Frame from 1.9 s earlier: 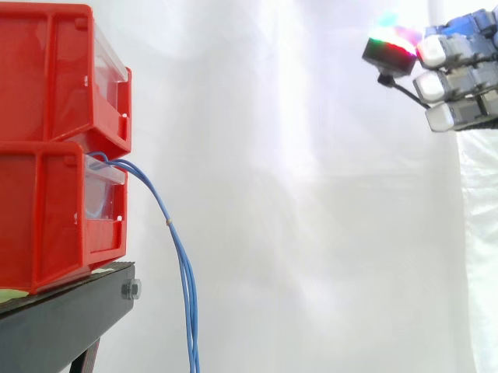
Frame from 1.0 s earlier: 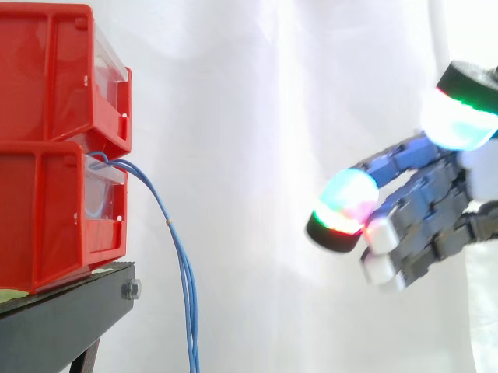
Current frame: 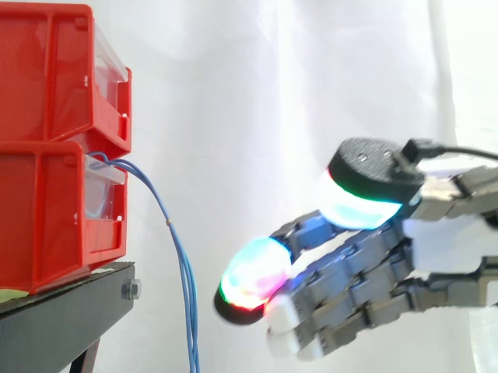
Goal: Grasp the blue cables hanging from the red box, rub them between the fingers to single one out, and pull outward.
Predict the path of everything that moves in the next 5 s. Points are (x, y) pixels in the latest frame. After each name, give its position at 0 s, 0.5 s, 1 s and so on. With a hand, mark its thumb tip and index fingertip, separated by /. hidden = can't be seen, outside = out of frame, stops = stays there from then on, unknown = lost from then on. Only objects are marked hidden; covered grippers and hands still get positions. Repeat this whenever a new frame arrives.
blue cables: (176, 239) (179, 239) (181, 239) (185, 239) (194, 238) (204, 235) (220, 223) (236, 211) (253, 207) (262, 204) (256, 203)
five-fingered robot hand: (346, 208)/(254, 274) (295, 209)/(212, 276) (245, 210)/(170, 279) (205, 214)/(139, 281) (210, 226)/(156, 278) (215, 230)/(171, 269) (221, 205)/(179, 240) (227, 180)/(188, 211) (240, 161)/(206, 207) (246, 153)/(218, 207) (241, 152)/(215, 203)

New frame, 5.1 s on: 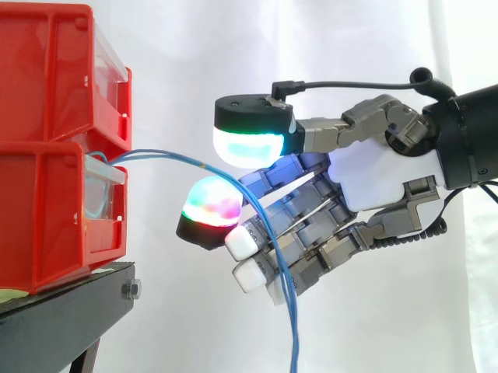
blue cables: (254, 202) (255, 192) (257, 178) (262, 165) (240, 189) (234, 192) (238, 183) (258, 178) (281, 169) (294, 161) (292, 160)
five-fingered robot hand: (240, 151)/(214, 202) (233, 145)/(202, 183) (231, 116)/(196, 159) (229, 86)/(195, 144) (228, 126)/(193, 184) (223, 136)/(189, 188) (215, 127)/(183, 167) (232, 124)/(200, 158) (258, 116)/(226, 161) (254, 112)/(237, 155) (268, 127)/(238, 153)

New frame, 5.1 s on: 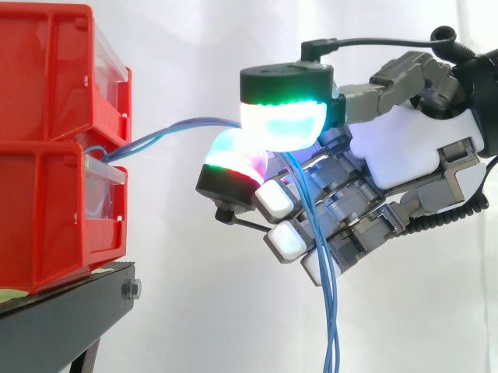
blue cables: (291, 160) (296, 160) (301, 157) (304, 152) (309, 152) (304, 152) (301, 151) (300, 151) (298, 151) (304, 155) (304, 154)
five-fingered robot hand: (272, 131)/(238, 153) (257, 117)/(238, 152) (248, 101)/(239, 148) (248, 84)/(241, 139) (246, 91)/(242, 138) (248, 88)/(243, 139) (248, 83)/(242, 139) (247, 79)/(242, 139) (246, 75)/(241, 138) (248, 95)/(242, 142) (251, 92)/(241, 141)

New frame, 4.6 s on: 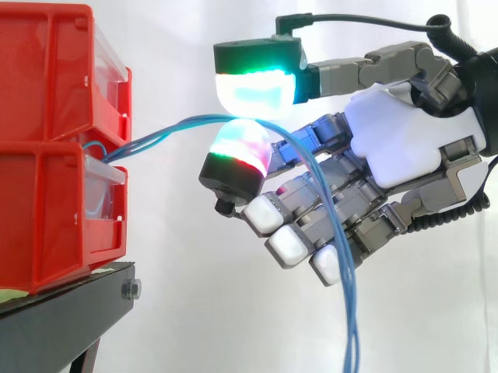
blue cables: (305, 156) (304, 153) (302, 150) (300, 149) (297, 148) (306, 145) (310, 146) (303, 145) (308, 141) (310, 143) (303, 140)
five-fingered robot hand: (248, 99)/(242, 143) (252, 91)/(241, 140) (256, 83)/(240, 137) (263, 96)/(241, 135) (272, 114)/(242, 134) (246, 81)/(244, 129) (249, 85)/(243, 131) (267, 89)/(243, 129) (246, 72)/(244, 124) (261, 82)/(245, 127) (247, 66)/(244, 124)

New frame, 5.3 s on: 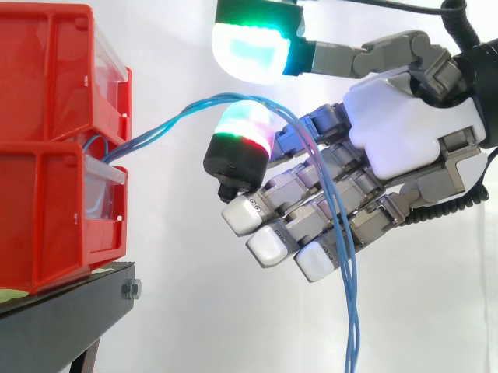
blue cables: (308, 141) (321, 142) (310, 141) (307, 141) (305, 140) (304, 140) (306, 142) (297, 145) (286, 149) (280, 152) (278, 152)
five-fingered robot hand: (242, 58)/(245, 123) (241, 91)/(246, 127) (246, 75)/(245, 125) (247, 69)/(243, 124) (248, 63)/(241, 123) (249, 62)/(240, 122) (253, 80)/(242, 125) (259, 87)/(241, 128) (268, 99)/(239, 127) (268, 98)/(238, 126) (255, 77)/(238, 125)

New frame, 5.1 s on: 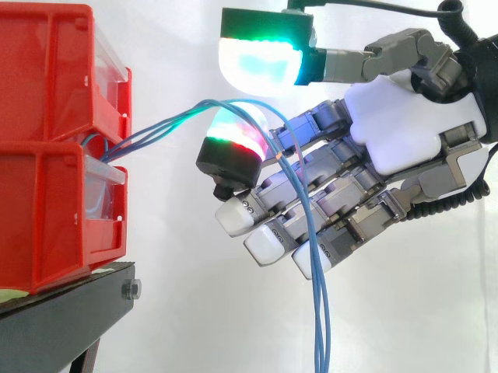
blue cables: (278, 152) (279, 149) (291, 164) (300, 185) (284, 214) (254, 251) (260, 231) stops
five-fingered robot hand: (252, 72)/(238, 125) (250, 76)/(238, 121) (270, 96)/(262, 136) (320, 118)/(314, 156) (351, 150)/(344, 188) (341, 188)/(330, 230) (343, 147)/(327, 196) (344, 141)/(326, 192) (344, 144)/(326, 194) stops

